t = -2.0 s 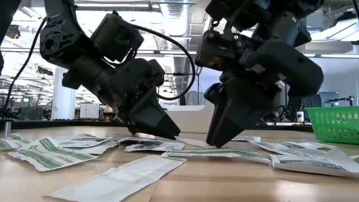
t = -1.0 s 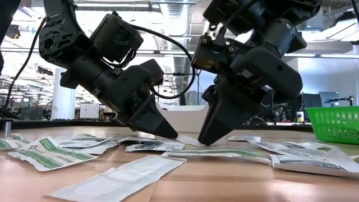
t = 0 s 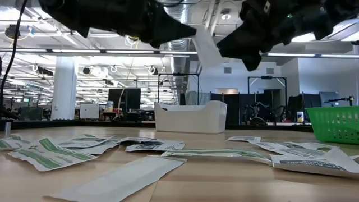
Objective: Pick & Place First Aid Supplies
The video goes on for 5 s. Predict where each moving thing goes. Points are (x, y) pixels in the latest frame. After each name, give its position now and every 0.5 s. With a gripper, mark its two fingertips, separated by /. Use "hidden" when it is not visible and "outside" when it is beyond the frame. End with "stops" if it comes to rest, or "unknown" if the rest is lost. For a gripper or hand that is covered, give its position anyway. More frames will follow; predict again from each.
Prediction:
plain white packet: (206, 48) (209, 59) (209, 60) (209, 61) (227, 54) (313, 65) (328, 94) hidden hidden hidden hidden
robot's left gripper: (197, 32)/(197, 32) (198, 40)/(198, 40) (198, 40)/(198, 40) (198, 41)/(198, 41) (198, 41)/(198, 41) (197, 44)/(197, 44) stops
robot's right gripper: (219, 44)/(218, 50) (209, 50)/(208, 57) (196, 71)/(196, 76) (197, 79)/(197, 79) (232, 82)/(232, 82) (335, 87)/(335, 87) (351, 99)/(350, 99) outside (333, 95)/(330, 96) (247, 73)/(246, 75) (253, 120)/(253, 120)

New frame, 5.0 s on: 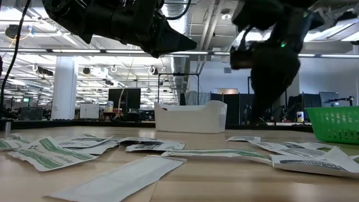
small printed wipe packet: (244, 139) (245, 140) (243, 140) (243, 140) (244, 140) (237, 137) (212, 100) hidden hidden hidden hidden
robot's left gripper: (197, 45)/(197, 45) (197, 45)/(197, 45) (197, 45)/(197, 45) (197, 45)/(197, 45) (197, 45)/(197, 45) (197, 45)/(197, 45) (197, 45)/(197, 45) (197, 45)/(197, 45) (197, 45)/(197, 45) (185, 50)/(183, 45) (157, 135)/(154, 134)
robot's right gripper: (253, 120)/(253, 120) (256, 137)/(257, 138) (254, 135)/(255, 137) (253, 135)/(253, 137) (253, 140)/(253, 141) (249, 139)/(249, 139) (204, 84)/(204, 84) (206, 95)/(208, 94) (204, 55)/(207, 54) (250, 49)/(249, 52) (251, 50)/(250, 52)

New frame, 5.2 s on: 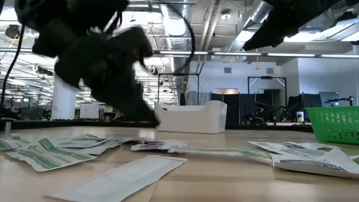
small printed wipe packet: (143, 140) (147, 138) (153, 139) (155, 140) (155, 140) (154, 137) (158, 119) (176, 89) hidden hidden hidden
long green-striped packet: (220, 153) (224, 140) (223, 149) (223, 152) stops
robot's left gripper: (160, 122)/(158, 120) (147, 134)/(146, 134) (149, 138)/(149, 138) (165, 121)/(165, 121) (139, 122)/(139, 121) (149, 142)/(149, 142) (159, 116)/(159, 116) (174, 78)/(174, 78) (177, 82)/(179, 80) (149, 115)/(149, 113) (141, 122)/(142, 121)
robot's right gripper: (245, 46)/(244, 48) (244, 44)/(243, 48) (245, 43)/(244, 46) (243, 53)/(242, 56) (241, 51)/(239, 54) (241, 51)/(239, 55) (241, 51)/(239, 55) (240, 52)/(238, 55) (238, 55)/(237, 57) (242, 51)/(240, 54) (242, 51)/(240, 54)

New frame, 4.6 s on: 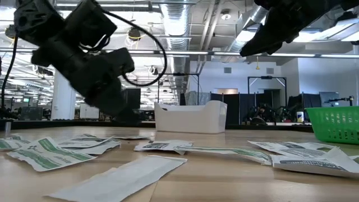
small white packet: (132, 137) (132, 137) (144, 133) (176, 96) hidden hidden hidden hidden hidden hidden hidden
small printed wipe packet: (84, 143) (84, 143) (84, 143) (84, 143) (84, 143) (84, 143) (84, 143) (79, 143) (73, 143) (68, 144) (66, 144)
small green and white packet: (84, 138) (84, 138) (84, 138) (84, 138) (84, 138) (84, 138) (84, 138) (78, 138) (71, 138) (67, 138) (66, 138)
large green and white packet: (52, 154) (52, 154) (52, 154) (52, 154) (52, 154) (52, 154) (52, 154) (47, 155) (42, 155) (39, 156) (39, 157)
robot's left gripper: (142, 121)/(142, 119) (142, 124)/(143, 122) (143, 138)/(144, 138) (176, 86)/(177, 86) (179, 82)/(180, 82) (188, 80)/(189, 77) (152, 108)/(145, 104) (118, 137)/(112, 135) (108, 112)/(99, 107) (110, 125)/(103, 124) (98, 133)/(90, 132)
robot's right gripper: (242, 51)/(240, 54) (242, 51)/(240, 54) (242, 51)/(240, 54) (240, 52)/(239, 55) (238, 55)/(237, 58) (238, 55)/(237, 58) (239, 56)/(238, 58) (229, 50)/(228, 52) stops

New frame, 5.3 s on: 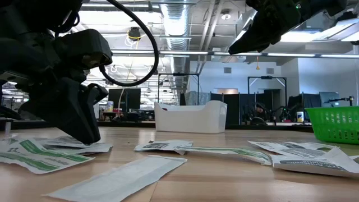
small printed wipe packet: (66, 143) (87, 141) (87, 141) (88, 141) (93, 139) (103, 136) (104, 140) (110, 140) (131, 121) (162, 97) (179, 102)
small green and white packet: (67, 140) (90, 137) (90, 137) (89, 137) (87, 135) (98, 132) (100, 138) (106, 139) (116, 139) (122, 138) (122, 138)
black-lettered towelette packet: (163, 146) (163, 146) (163, 146) (163, 146) (163, 146) (163, 146) (163, 146) (167, 146) (171, 146) stops
robot's left gripper: (97, 137)/(92, 137) (136, 107)/(136, 107) (106, 127)/(102, 126) (107, 136)/(100, 136) (112, 133)/(112, 133) (122, 98)/(120, 97) (120, 121)/(116, 119) (117, 143)/(113, 146) (136, 106)/(136, 106) (166, 81)/(166, 81) (174, 93)/(175, 93)
robot's right gripper: (230, 50)/(229, 52) (230, 50)/(229, 52) (233, 50)/(232, 52) (232, 50)/(231, 53) (232, 50)/(230, 52) (232, 51)/(231, 53) (231, 51)/(230, 53) (227, 49)/(227, 51) (227, 49)/(227, 51) (226, 54)/(226, 56) (222, 76)/(222, 77)

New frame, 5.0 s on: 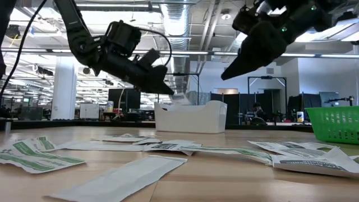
small green and white packet: (122, 138) (122, 138) (122, 138) (122, 138) (124, 138) (130, 137) (137, 136) (143, 135) (145, 135) (151, 134) (163, 132)
robot's left gripper: (174, 93)/(175, 93) (178, 89)/(181, 89) (183, 76)/(184, 76) (162, 90)/(161, 88) (142, 134)/(141, 134) (145, 136)/(145, 137) (154, 129)/(154, 129) (158, 123)/(158, 123) (147, 114)/(148, 115) (145, 134)/(145, 137) (158, 123)/(158, 123)
robot's right gripper: (222, 76)/(222, 77) (206, 80)/(204, 83) (192, 99)/(188, 104) (190, 128)/(190, 130) (182, 120)/(181, 122) (181, 119)/(180, 121) (175, 117)/(178, 121) (175, 117)/(178, 120) (179, 120)/(181, 124) stops

